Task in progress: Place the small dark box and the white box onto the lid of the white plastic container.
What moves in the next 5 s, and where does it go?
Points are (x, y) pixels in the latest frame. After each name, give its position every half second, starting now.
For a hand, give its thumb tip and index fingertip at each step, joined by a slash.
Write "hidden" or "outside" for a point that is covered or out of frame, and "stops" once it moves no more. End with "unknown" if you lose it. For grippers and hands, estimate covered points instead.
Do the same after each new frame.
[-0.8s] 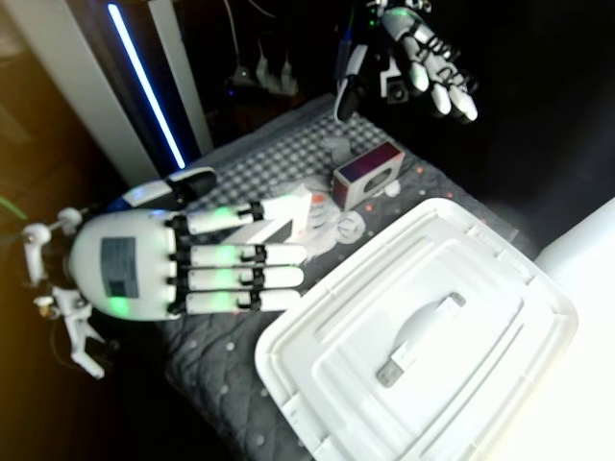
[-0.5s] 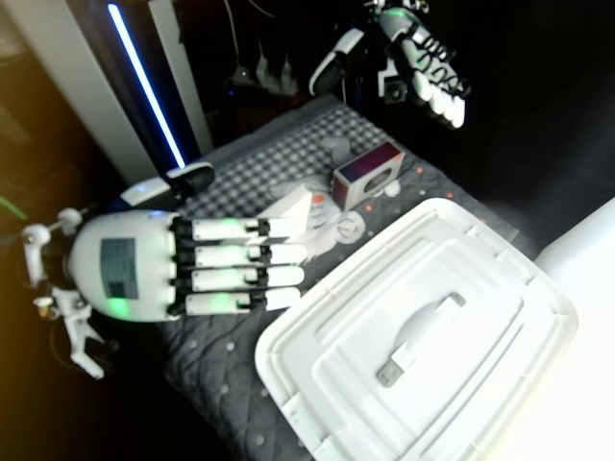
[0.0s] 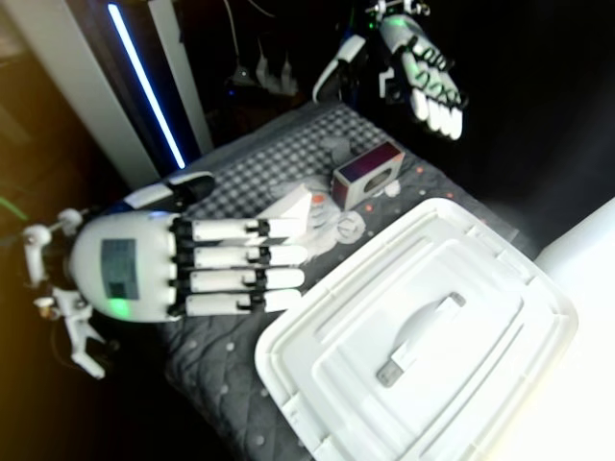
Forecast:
small dark box: (368, 176) (368, 176) (368, 176) (367, 175) (368, 174) (381, 177) (409, 199) (440, 227) (475, 283) (497, 316) (497, 316)
flat white box: (262, 242) (262, 242) (262, 242) (261, 241) (256, 238) (263, 236) (290, 246) (321, 269) (362, 346) (386, 393) (386, 393)
left robot hand: (212, 181)/(303, 228) (218, 188)/(311, 236) (228, 211)/(303, 246) (232, 231)/(291, 252) (222, 239)/(273, 248) (228, 238)/(281, 250) (253, 239)/(314, 260) (275, 241)/(351, 267) (278, 244)/(403, 263) (279, 226)/(403, 242) (235, 182)/(331, 180)
right robot hand: (317, 101)/(421, 120) (313, 128)/(403, 170) (324, 147)/(392, 188) (336, 161)/(379, 199) (350, 156)/(365, 187) (360, 158)/(379, 191) (383, 178)/(418, 209) (400, 195)/(457, 223) (391, 196)/(493, 224) (371, 176)/(474, 187) (353, 134)/(444, 104)

